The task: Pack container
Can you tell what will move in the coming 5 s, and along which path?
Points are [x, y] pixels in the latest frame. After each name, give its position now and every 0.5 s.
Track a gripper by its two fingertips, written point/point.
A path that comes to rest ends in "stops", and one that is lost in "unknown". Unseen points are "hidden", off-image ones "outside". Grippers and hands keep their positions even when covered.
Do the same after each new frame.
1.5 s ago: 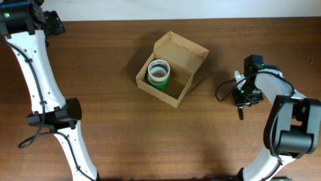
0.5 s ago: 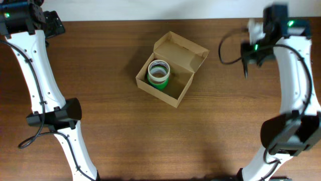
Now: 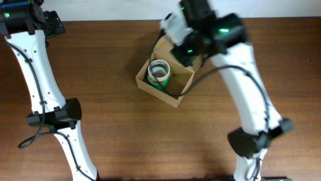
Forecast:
cardboard box with hinged lid: [172, 69] [172, 69] [172, 69] [172, 71] [172, 73] [172, 74] [172, 74] [169, 72] [161, 68] stops
white tape roll: [159, 71] hidden hidden hidden [158, 74] [158, 74] [158, 74] [156, 74] [150, 74] stops
green tape roll: [158, 78] hidden hidden hidden [157, 80] [157, 80] [157, 80] [156, 80] [151, 79] stops
robot's left gripper: [25, 40]/[54, 29] [25, 40]/[54, 29] [25, 40]/[54, 29] [25, 40]/[54, 29] [25, 40]/[54, 29] [25, 39]/[54, 29] [80, 37]/[85, 35] [109, 54]/[109, 54] [109, 51]/[110, 51] [124, 54]/[124, 54] [135, 55]/[135, 55]
robot's right gripper: [177, 52]/[177, 52] [166, 68]/[167, 68] [161, 82]/[161, 82] [159, 90]/[160, 90] [158, 90]/[165, 81] [227, 37]/[234, 34] [246, 67]/[246, 67] [207, 71]/[207, 71] [185, 64]/[185, 64] [189, 61]/[189, 61] [188, 58]/[188, 58]

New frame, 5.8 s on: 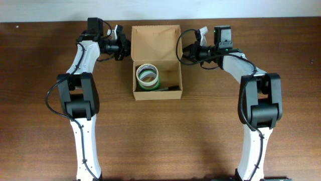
cardboard box with hinged lid: [157, 63] [157, 70] [156, 77] [156, 81] stops
robot's left gripper: [140, 47]/[140, 47] [138, 32]/[138, 32] [145, 59]/[145, 59] [139, 58]/[139, 58] [133, 82]/[133, 82] [134, 87]/[134, 87] [106, 62]/[106, 62] [44, 56]/[73, 47] stops
robot's right gripper: [178, 53]/[178, 53] [179, 48]/[179, 48] [177, 57]/[177, 57] [179, 77]/[179, 77] [177, 76]/[177, 76] [177, 85]/[177, 85] [202, 48]/[202, 48] [224, 41]/[255, 38] [224, 41]/[255, 38] [238, 44]/[272, 41] [266, 65]/[305, 70]

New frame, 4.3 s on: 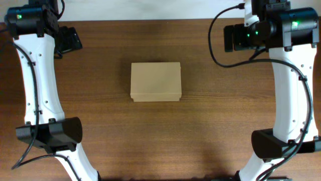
robot's left gripper: [43, 56]/[73, 47] [43, 57]/[73, 47] [43, 57]/[73, 47] [43, 57]/[73, 47] [43, 57]/[73, 47] [47, 63]/[77, 54] [26, 53]/[63, 38] [31, 96]/[61, 82] [62, 117]/[87, 105] [66, 119]/[90, 108] [66, 119]/[90, 108]
robot's right gripper: [228, 41]/[260, 37] [269, 56]/[310, 60] [246, 101]/[277, 105] [233, 113]/[259, 116] stops

